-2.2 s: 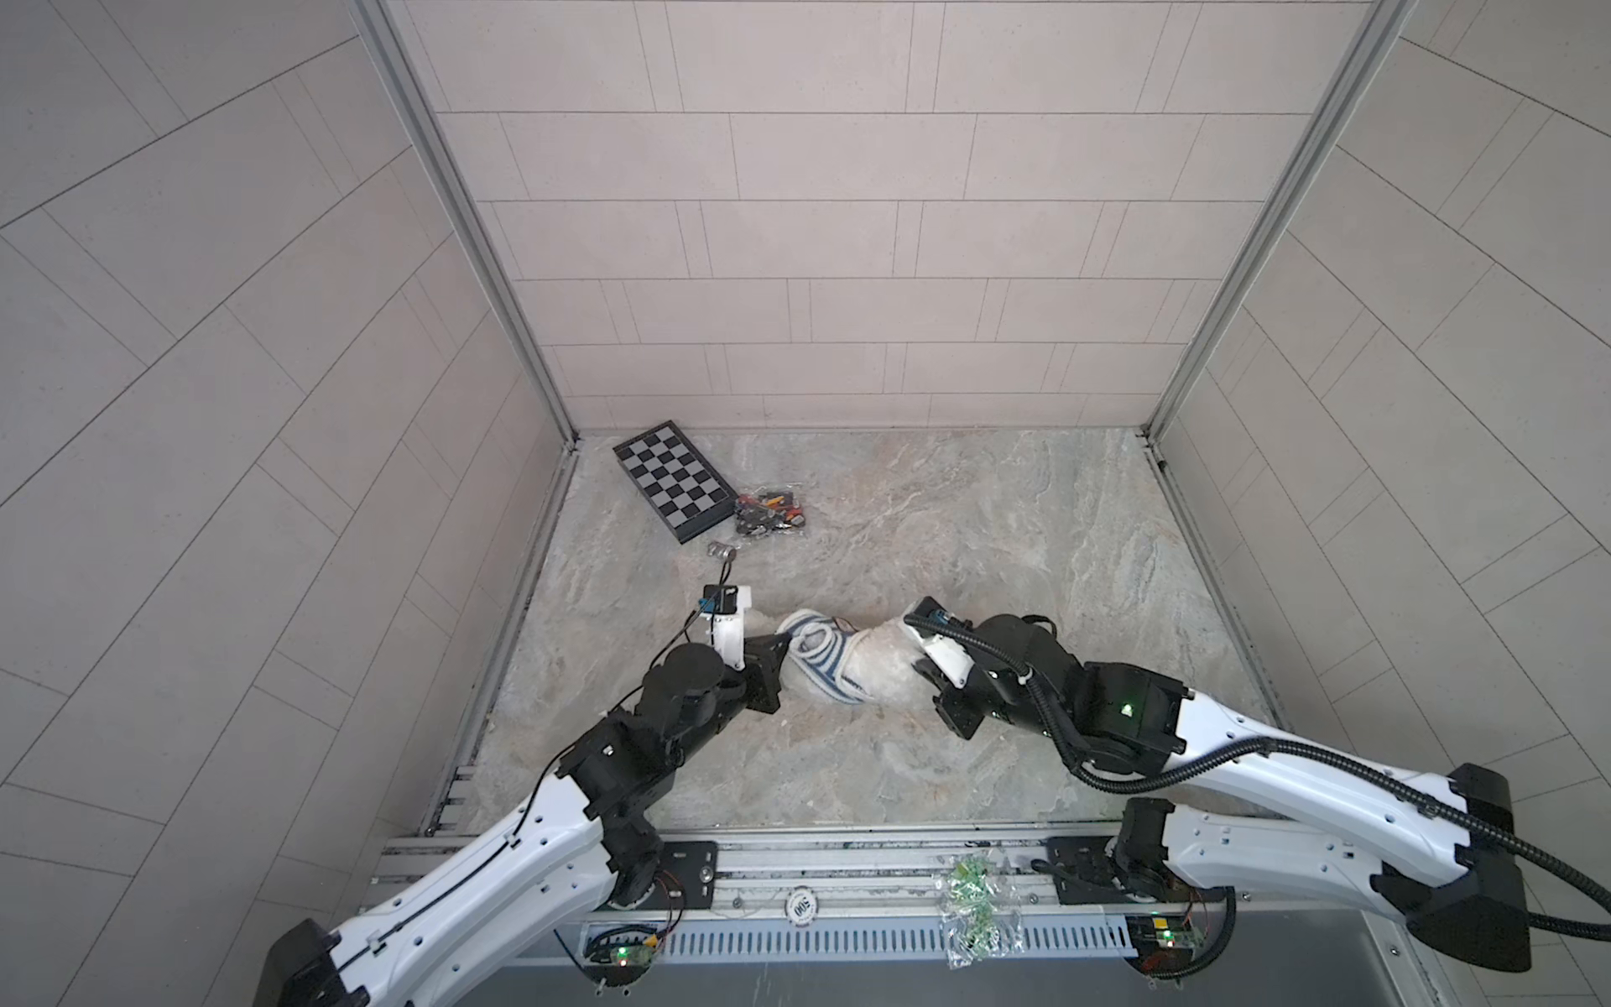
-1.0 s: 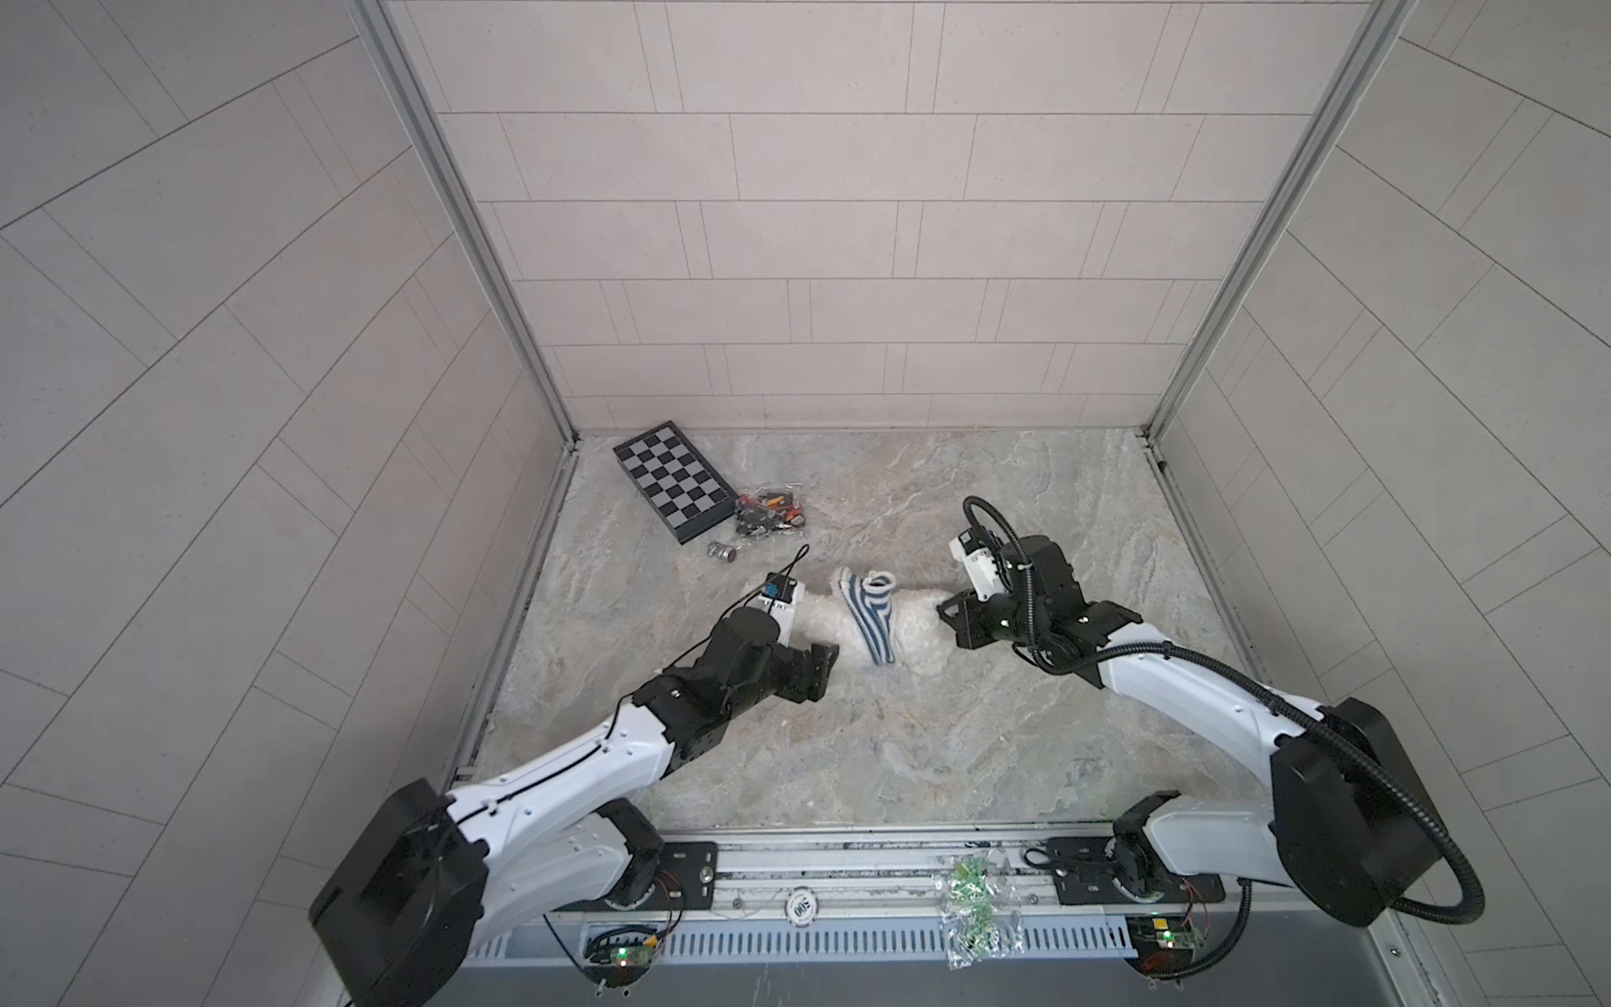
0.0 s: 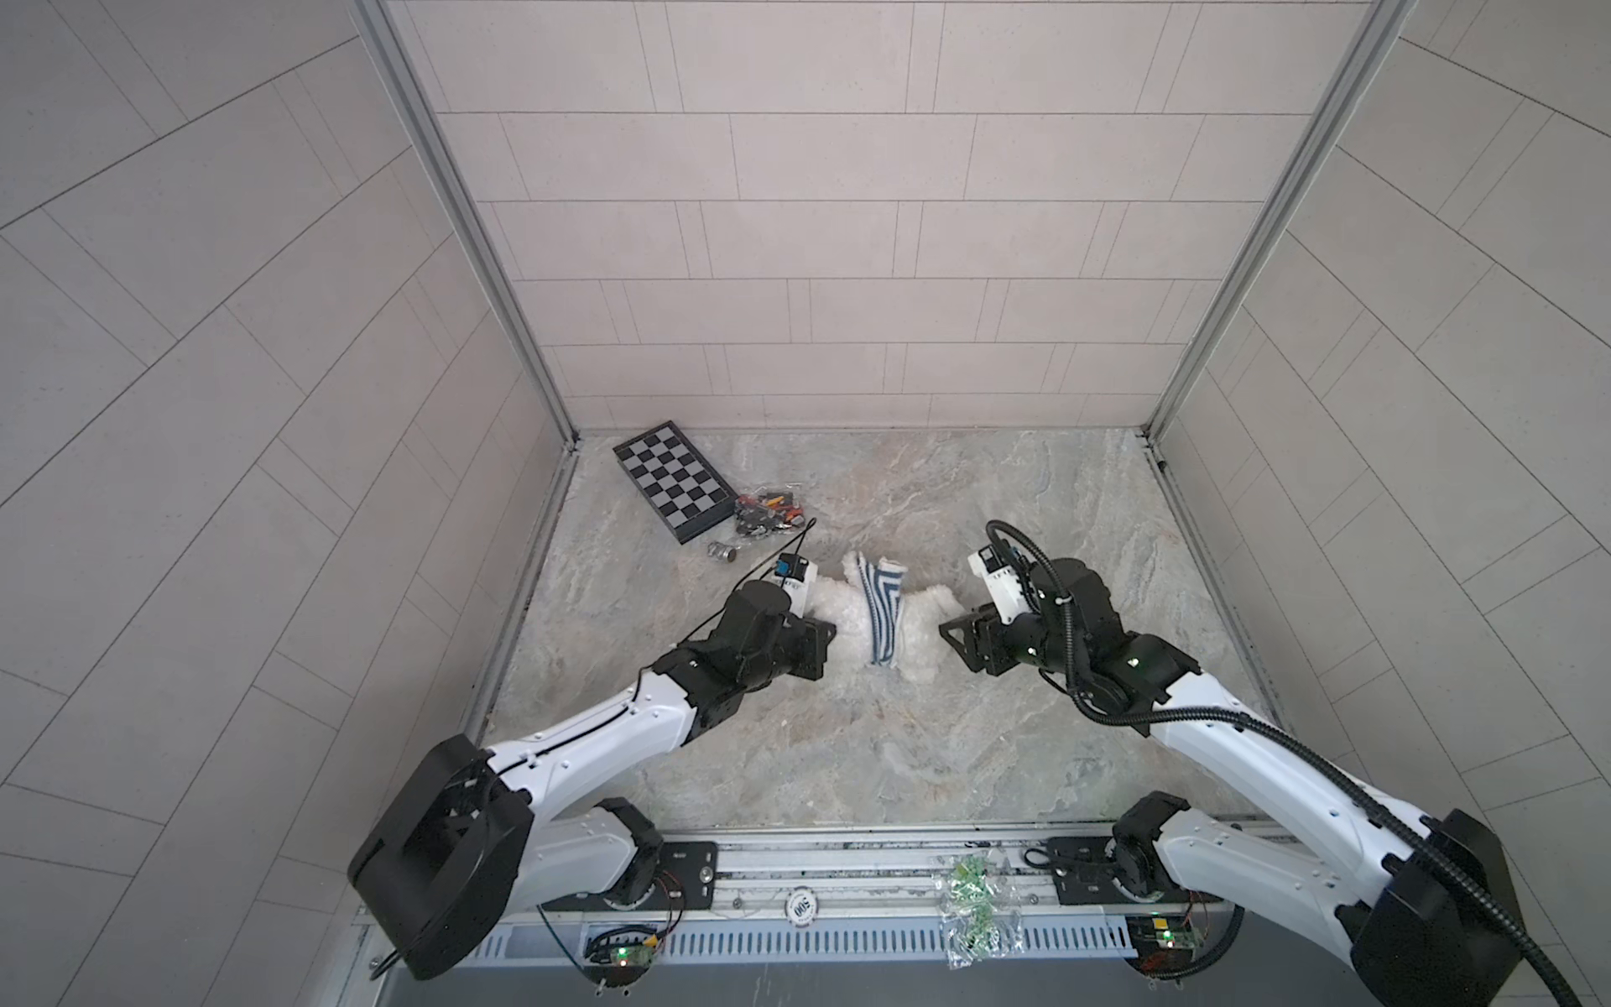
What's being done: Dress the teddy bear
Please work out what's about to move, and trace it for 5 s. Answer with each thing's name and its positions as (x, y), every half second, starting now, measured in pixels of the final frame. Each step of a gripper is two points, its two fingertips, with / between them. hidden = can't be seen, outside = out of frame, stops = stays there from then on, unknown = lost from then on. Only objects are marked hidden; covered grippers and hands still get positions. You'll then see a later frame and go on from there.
left gripper: (836, 624)/(833, 634) (836, 616)/(833, 627) (836, 608)/(833, 620) (833, 602)/(831, 612) (856, 629)/(851, 639) (872, 634)/(867, 644) (865, 636)/(860, 646) (835, 645)/(830, 653) (845, 656)/(840, 664) (854, 679)/(849, 689) (868, 674)/(864, 682)

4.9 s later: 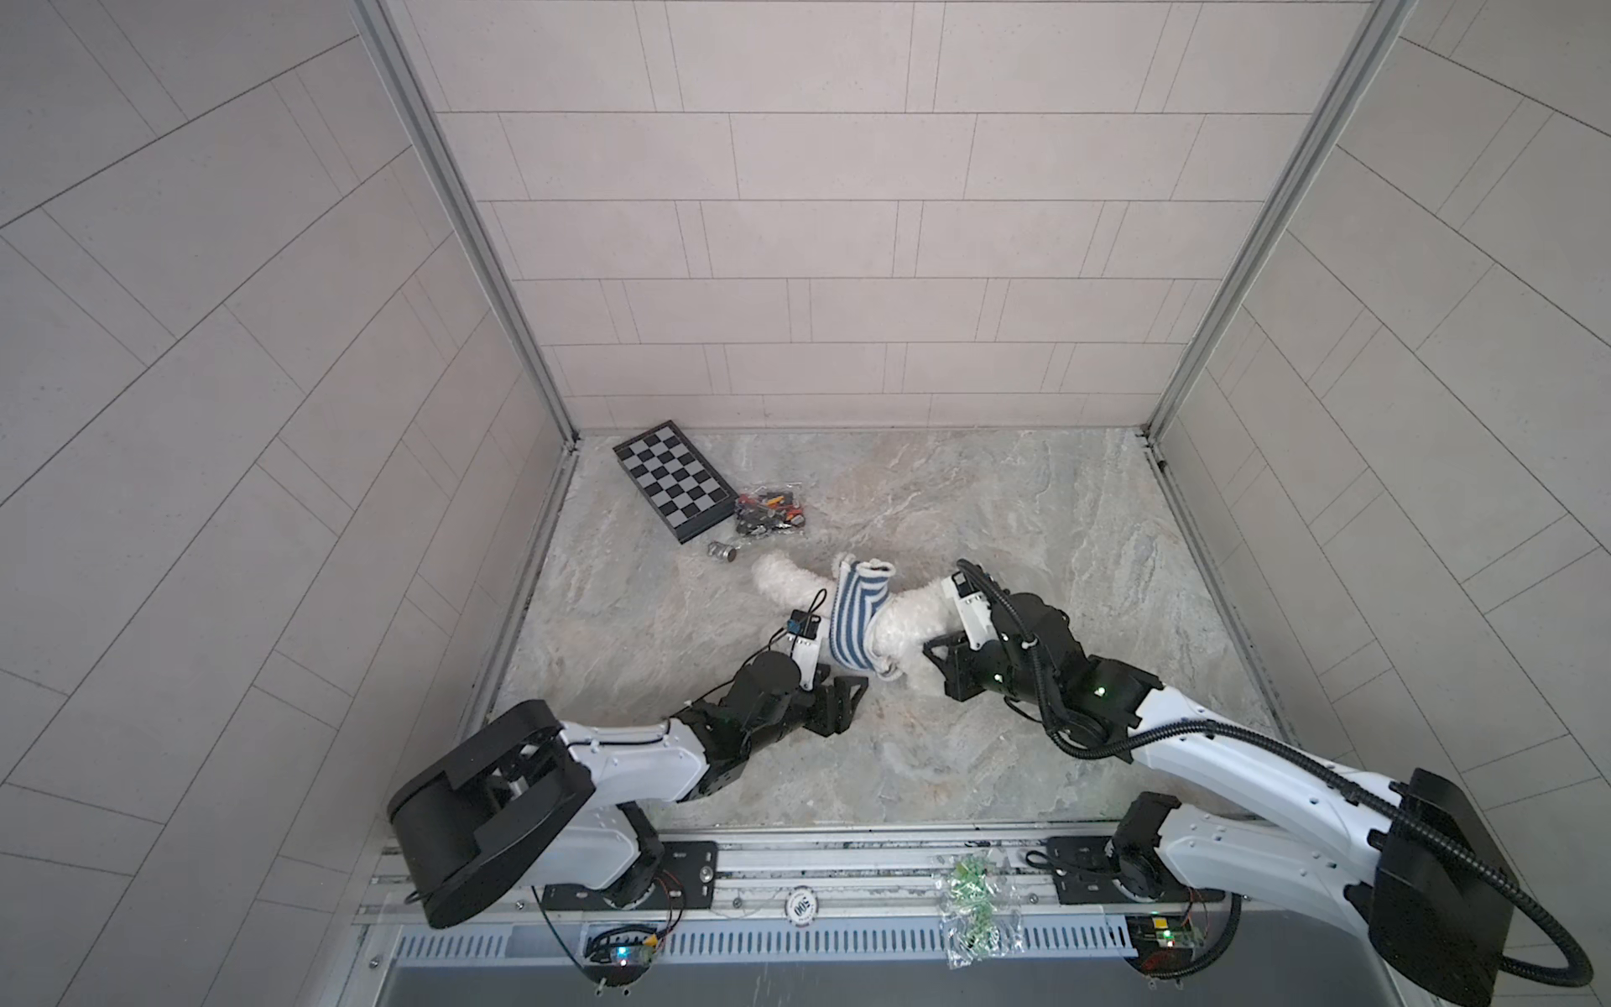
white teddy bear: (863, 617) (868, 607) (865, 594) (862, 582) (850, 598) (858, 630) (866, 662) stops
blue and white striped sweater: (861, 614) (866, 607) (869, 593) (873, 579) (861, 593) (862, 626) (863, 660) stops
left gripper: (868, 677)/(863, 685) (868, 662)/(866, 672) (859, 651)/(858, 661) (850, 639)/(850, 649) (846, 647)/(849, 657) (850, 661)/(852, 670) (853, 675)/(856, 682) (849, 664)/(851, 672) (844, 652)/(846, 661) (848, 640)/(850, 650) (857, 642)/(860, 652)
right gripper: (924, 644)/(929, 655) (924, 634)/(929, 644) (924, 628)/(927, 638) (924, 621)/(924, 631) (925, 624)/(925, 634) (918, 650)/(921, 660) (911, 675)/(916, 685) (915, 667)/(921, 678) stops

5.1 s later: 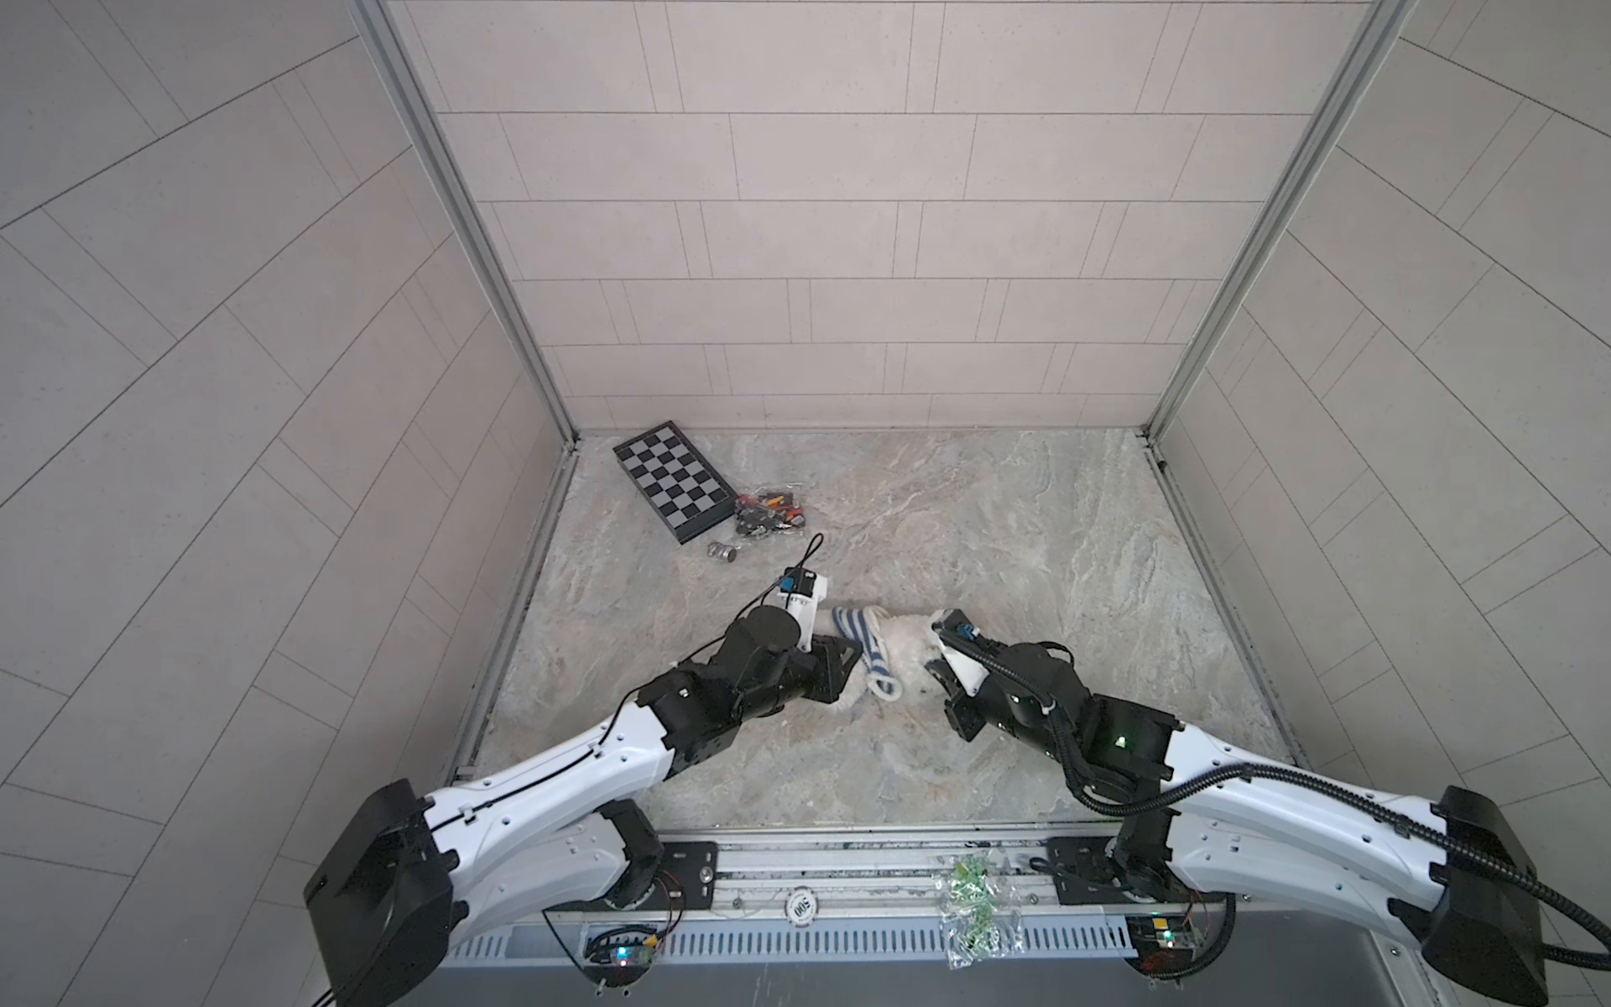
white teddy bear: (861, 652) (863, 652) (861, 685) (878, 704) (888, 708) (893, 709) (891, 692) (899, 677) (907, 662) (911, 652) (911, 647)
blue and white striped sweater: (866, 650) (871, 650) (891, 667) (901, 689) (910, 696) (912, 699) (901, 685) (909, 671) (918, 656) (921, 647) (919, 642)
left gripper: (858, 642)/(861, 652) (863, 637)/(863, 647) (894, 667)/(894, 677) (892, 708)/(892, 715) (892, 720)/(892, 728) (883, 726)/(883, 733) (862, 710)/(861, 717) (887, 709)/(886, 717) (912, 708)/(910, 717) (920, 697)/(917, 707) (914, 677)/(909, 688)
right gripper: (924, 662)/(931, 672) (926, 662)/(934, 672) (944, 655)/(954, 672) (960, 659)/(965, 690) (967, 657)/(972, 690) (977, 657)/(980, 689) (983, 651)/(985, 684) (988, 648)/(988, 680) stops

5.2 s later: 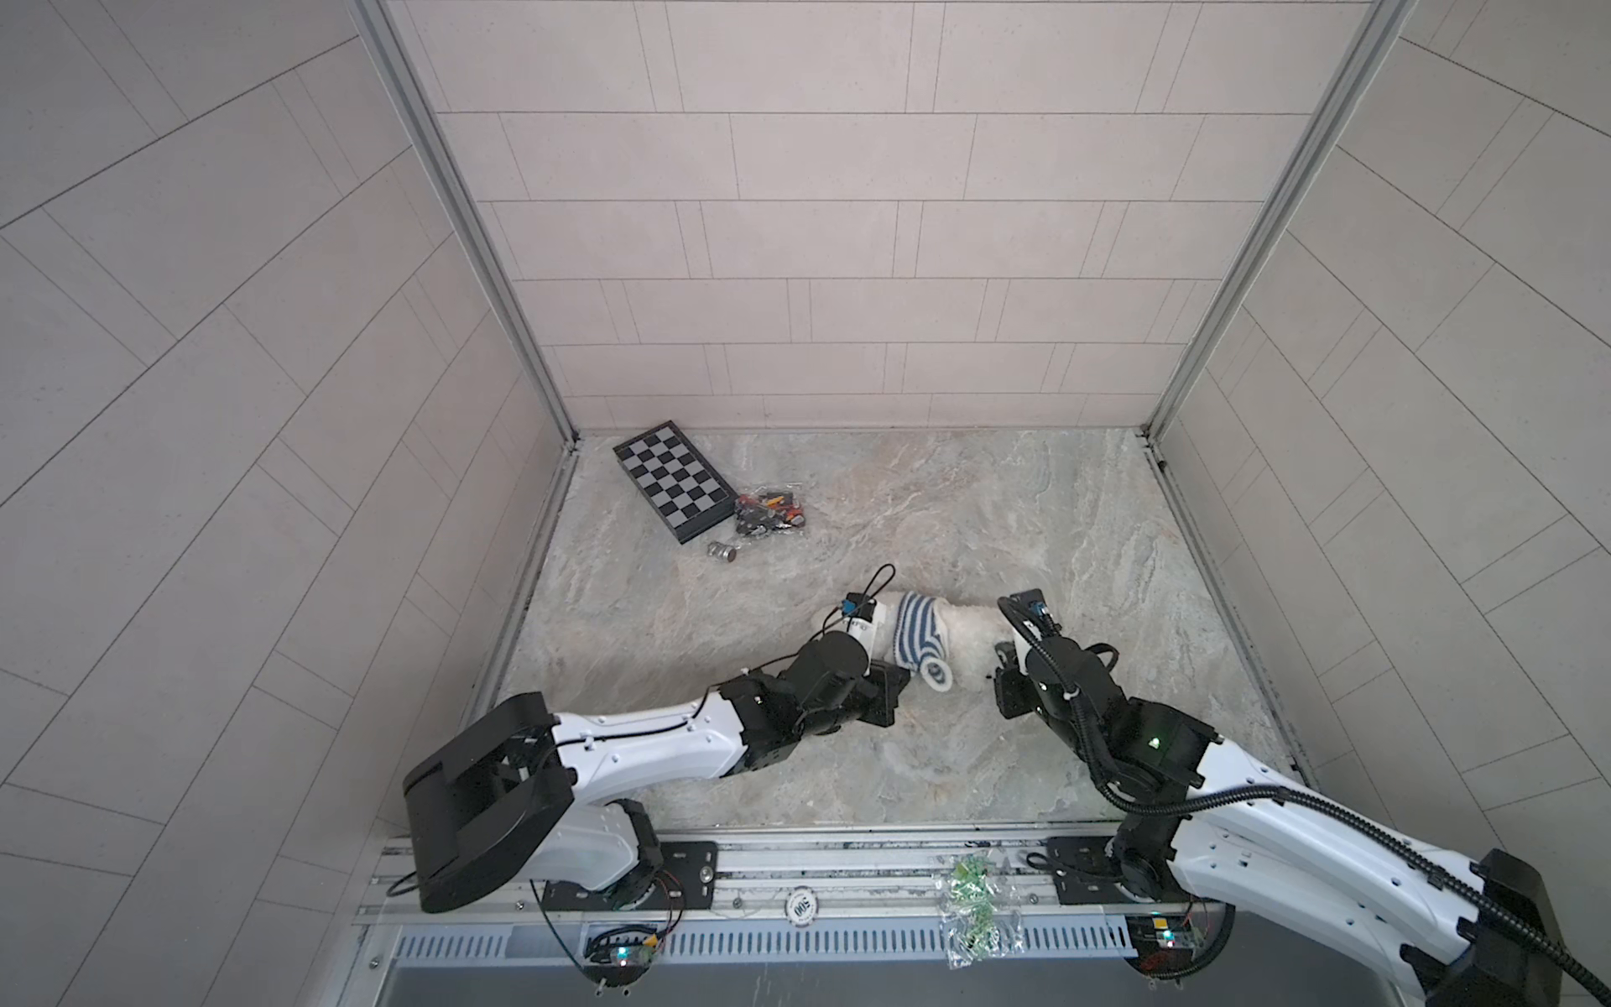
white teddy bear: (911, 644) (907, 646) (897, 647) (892, 645) (890, 644) (878, 652) (865, 663) stops
blue and white striped sweater: (919, 639) (899, 645) (884, 647) (879, 645) (872, 646) (864, 653) (859, 663) stops
left gripper: (911, 670)/(906, 680) (867, 672)/(864, 681) (850, 673)/(847, 680) (846, 667)/(844, 674) (833, 666)/(831, 674) (835, 686)/(835, 695) (843, 674)/(841, 686) (840, 661)/(838, 673) (835, 682)/(833, 693) (832, 694)/(829, 704) (836, 676)/(834, 686)
right gripper: (997, 644)/(994, 675) (998, 648)/(997, 678) (986, 650)/(988, 678) (976, 650)/(982, 675) (976, 651)/(983, 675) (960, 663)/(969, 681) (939, 689)/(949, 700) (924, 679)/(932, 689) (910, 673)/(917, 683) (913, 672)/(920, 684) (924, 677)/(933, 693)

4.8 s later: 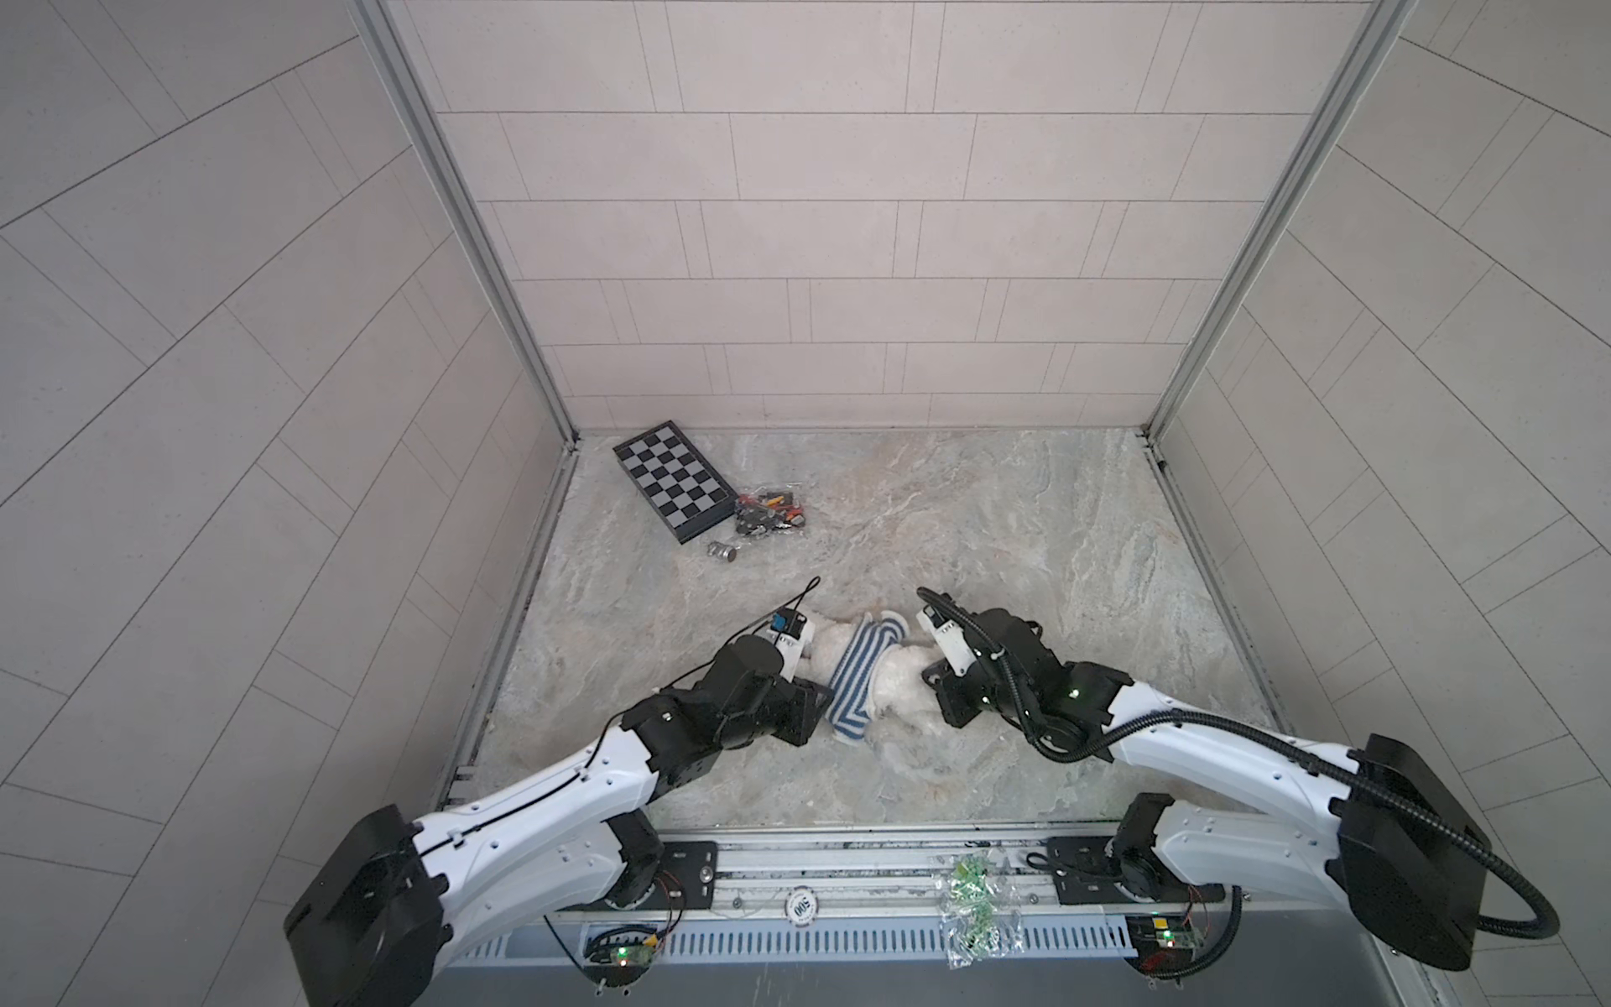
left gripper: (831, 687)/(828, 697) (846, 655)/(844, 665) (852, 656)/(849, 666) (843, 650)/(841, 660) (817, 643)/(814, 652) (812, 637)/(810, 647) (829, 624)/(827, 636) (838, 617)/(836, 627) (824, 615)/(823, 624) stops
right gripper: (921, 670)/(929, 682) (929, 691)/(941, 713) (928, 699)/(938, 720) (930, 701)/(938, 724) (937, 697)/(942, 723) (936, 695)/(941, 721) (931, 691)/(933, 716) stops

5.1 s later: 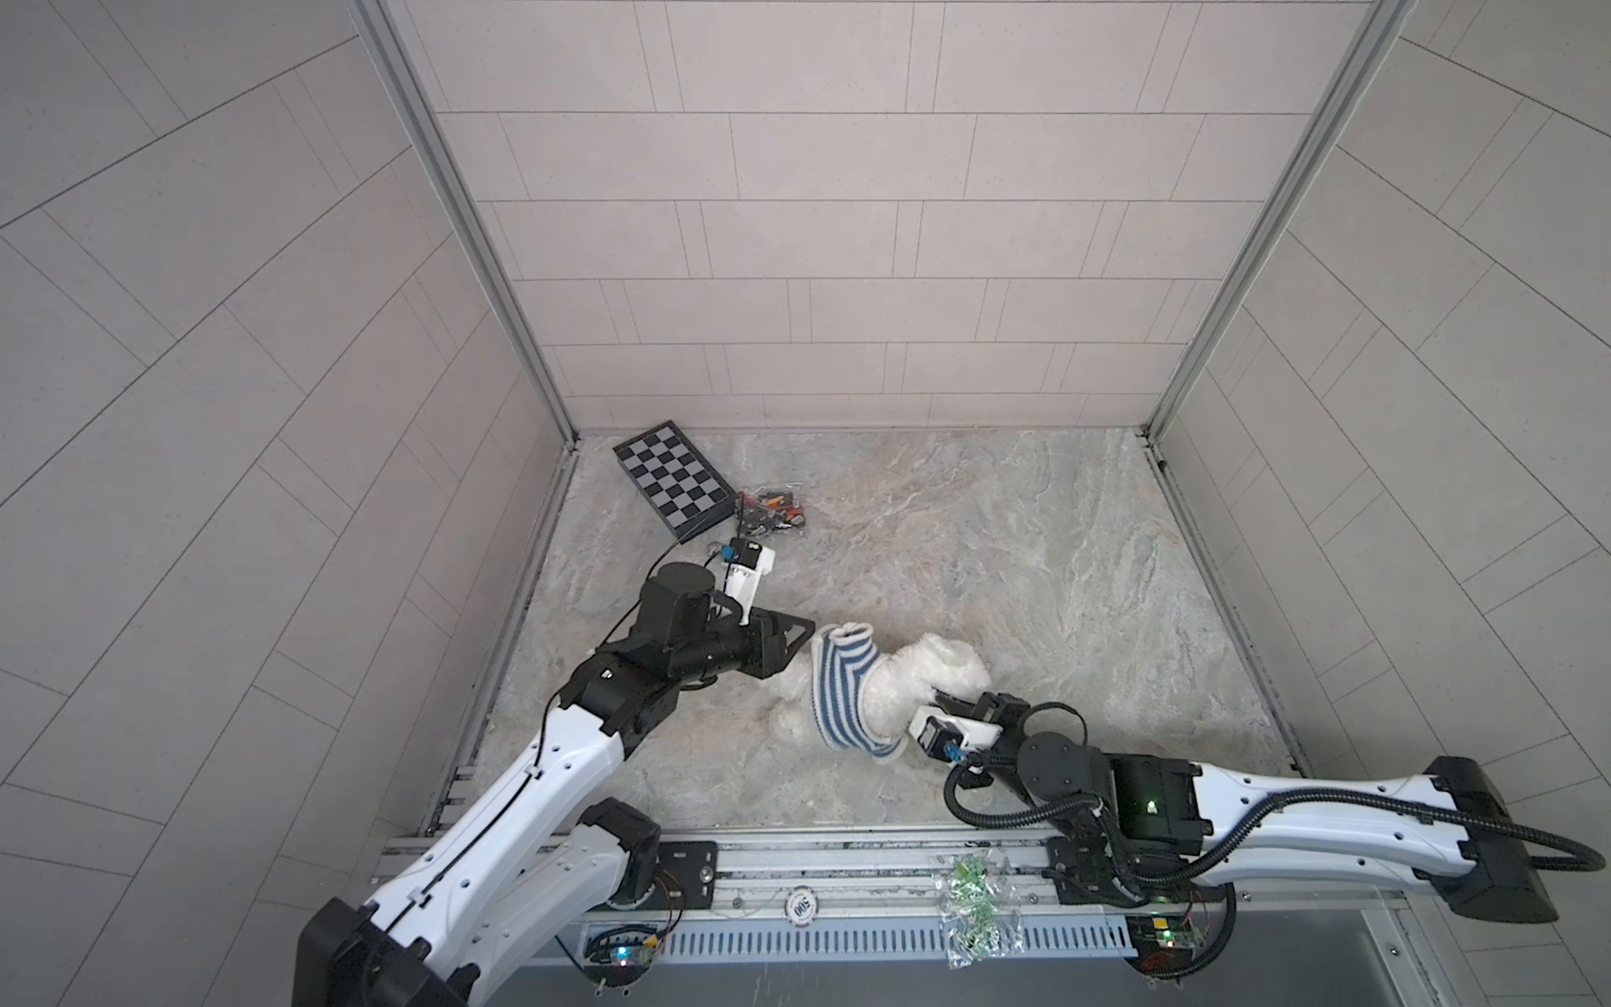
white teddy bear: (871, 685) (861, 690) (856, 697) (851, 703) (845, 708) (839, 703) (832, 691) (826, 680) (821, 670) (843, 697) (871, 730)
blue and white striped sweater: (848, 687) (838, 695) (833, 705) (828, 711) (823, 717) (819, 715) (817, 706) (815, 697) (826, 682) (853, 706) (883, 738)
left gripper: (815, 622)/(813, 632) (836, 619)/(836, 629) (863, 629)/(861, 639) (885, 642)/(883, 652) (907, 655)/(905, 665) (903, 643)/(901, 653) (882, 615)/(880, 625) (861, 587)/(858, 597) (882, 585)/(878, 607) (892, 621)/(887, 641) (886, 662)/(881, 675)
right gripper: (934, 690)/(926, 712) (926, 692)/(924, 712) (921, 695)/(921, 715) (918, 700)/(919, 720) (915, 705)/(917, 725) (915, 702)/(913, 726) (917, 693)/(908, 724) (919, 685)/(904, 723) (974, 639)/(985, 683) (979, 636)/(999, 677) (964, 650)/(984, 685)

